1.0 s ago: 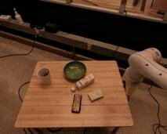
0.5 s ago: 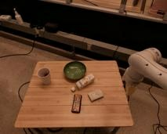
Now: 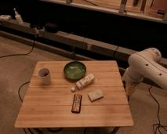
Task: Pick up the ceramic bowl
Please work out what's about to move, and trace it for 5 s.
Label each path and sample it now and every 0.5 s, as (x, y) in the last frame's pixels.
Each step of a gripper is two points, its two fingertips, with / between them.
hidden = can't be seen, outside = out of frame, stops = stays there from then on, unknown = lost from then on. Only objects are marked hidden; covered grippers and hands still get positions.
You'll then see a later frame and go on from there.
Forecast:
robot's right gripper: (128, 95)/(124, 80) (128, 95)/(124, 80) (128, 95)/(124, 80) (128, 93)/(124, 78) (126, 86)/(117, 73) (125, 86)/(112, 76) (125, 84)/(112, 74) (122, 81)/(109, 74) (121, 80)/(108, 74) (115, 71)/(103, 65) (102, 64)/(92, 61)

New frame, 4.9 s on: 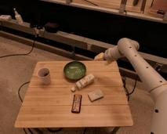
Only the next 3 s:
green ceramic bowl: (75, 71) (75, 71) (75, 71) (75, 71) (75, 71) (72, 71) (71, 67)
robot's right gripper: (105, 65)/(95, 61) (96, 63)/(86, 59) (95, 63)/(85, 59) (92, 68)/(82, 65) (89, 71)/(79, 68) (83, 70)/(80, 69) (82, 68)/(81, 68)

